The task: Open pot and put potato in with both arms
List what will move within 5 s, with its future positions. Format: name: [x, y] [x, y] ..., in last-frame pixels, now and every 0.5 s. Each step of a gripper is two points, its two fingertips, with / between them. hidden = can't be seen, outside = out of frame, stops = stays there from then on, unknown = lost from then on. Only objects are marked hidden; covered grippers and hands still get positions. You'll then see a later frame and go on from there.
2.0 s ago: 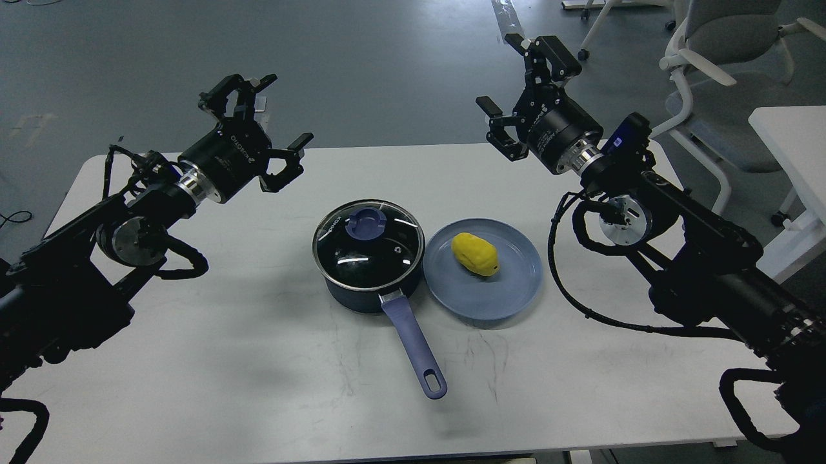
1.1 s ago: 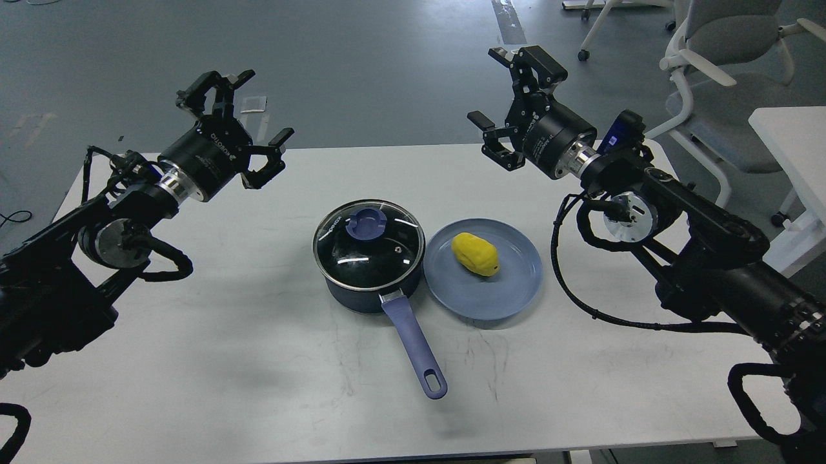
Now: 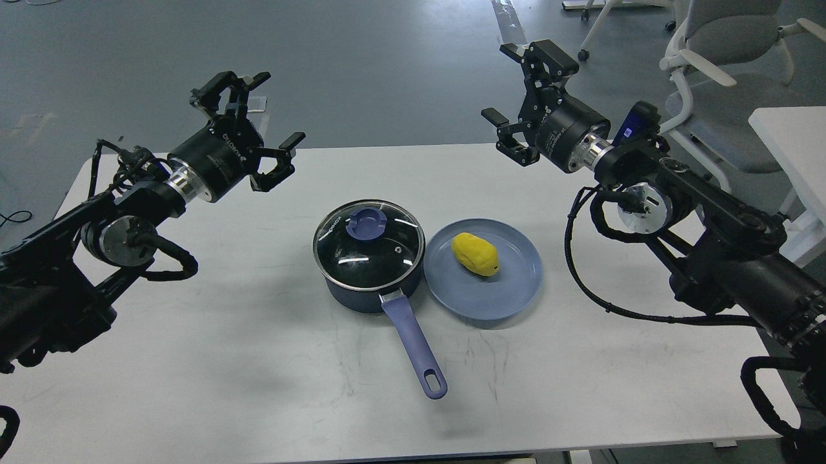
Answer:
glass lid with blue knob: [369, 244] [369, 244] [369, 244] [369, 244] [369, 244] [369, 244] [369, 244] [369, 244] [369, 244] [371, 243] [379, 227]
robot's left gripper: [257, 75]/[292, 128] [269, 28]/[272, 84] [376, 111]/[334, 100] [413, 193]/[375, 156] [412, 230]/[380, 189] [403, 246]/[372, 205] [402, 230]/[369, 189] [394, 231]/[361, 193] [394, 241]/[363, 203] [385, 229]/[377, 221] [398, 220]/[390, 212]
robot's right gripper: [506, 50]/[487, 109] [522, 59]/[504, 116] [587, 50]/[562, 106] [631, 44]/[603, 101] [636, 54]/[608, 110] [640, 52]/[611, 108] [641, 54]/[613, 109] [641, 58]/[613, 113] [638, 63]/[611, 117] stops

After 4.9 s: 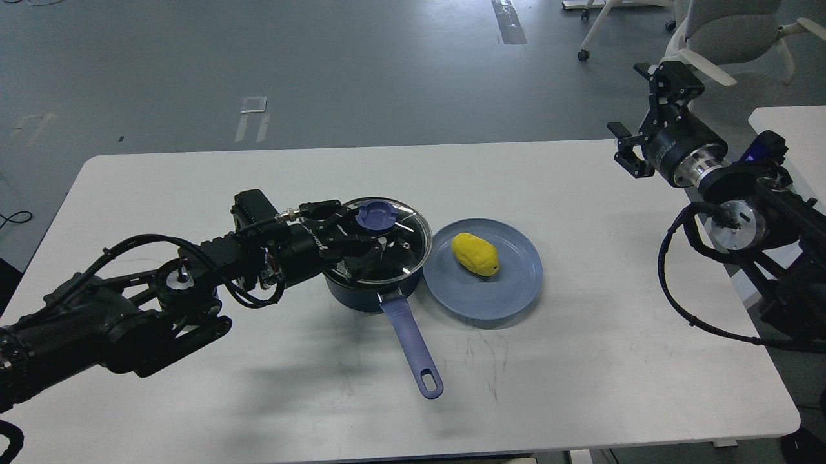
glass lid with blue knob: [377, 241] [383, 194] [272, 191] [241, 255] [233, 275] [226, 277] stops
robot's left gripper: [392, 224]/[384, 216] [384, 163]/[382, 161] [278, 162]/[276, 160] [223, 246]/[220, 244] [242, 264]/[224, 258] [240, 256]/[200, 250] [223, 195]/[183, 196] [177, 27]/[151, 52] outside/[233, 54] [295, 57]/[324, 116] [296, 75]/[328, 132]
robot's right gripper: [641, 67]/[614, 121] [645, 63]/[618, 117] [637, 70]/[612, 124] [636, 80]/[611, 132] [638, 82]/[615, 135] [639, 87]/[616, 139] [637, 87]/[614, 139] [636, 78]/[612, 131] [629, 73]/[605, 127] [606, 55]/[582, 112] [583, 36]/[579, 88]

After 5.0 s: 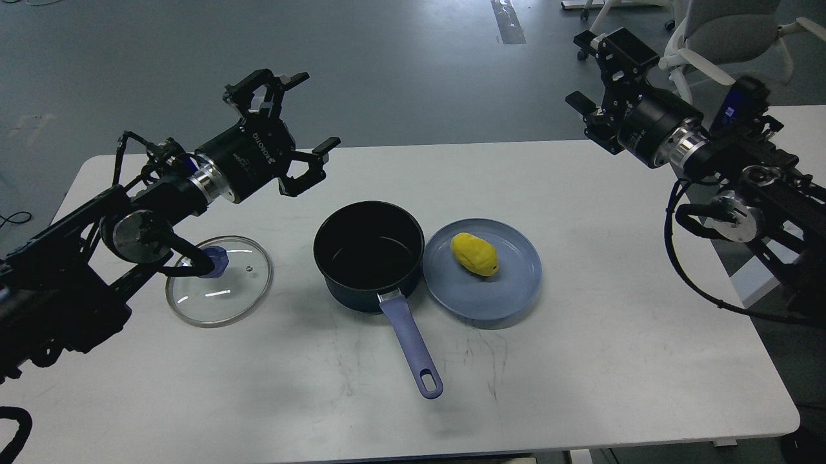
yellow potato: [475, 254] [475, 254] [475, 254] [475, 254] [475, 254] [475, 252] [476, 250] [475, 245] [480, 225] [447, 211] [401, 202]
robot's right gripper: [585, 36]/[584, 86] [586, 138]/[624, 135] [553, 207]/[589, 199] [505, 242]/[537, 220] [477, 256]/[508, 232] [469, 262]/[499, 237] [459, 259]/[481, 241] [474, 257]/[474, 257] [472, 241]/[472, 241] [485, 163]/[485, 163] [369, 219]/[390, 201]

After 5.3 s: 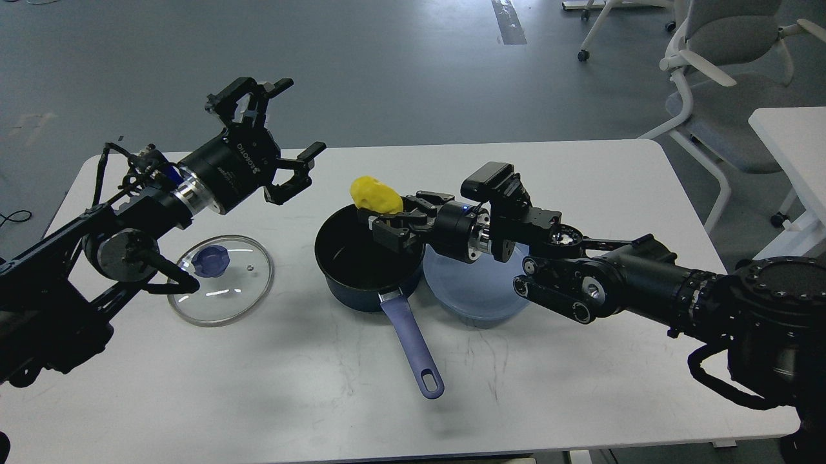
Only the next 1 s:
yellow potato: [376, 196] [355, 242] [351, 246]
robot's right gripper: [358, 222]/[394, 200] [364, 165]/[400, 158] [486, 18]/[475, 76]

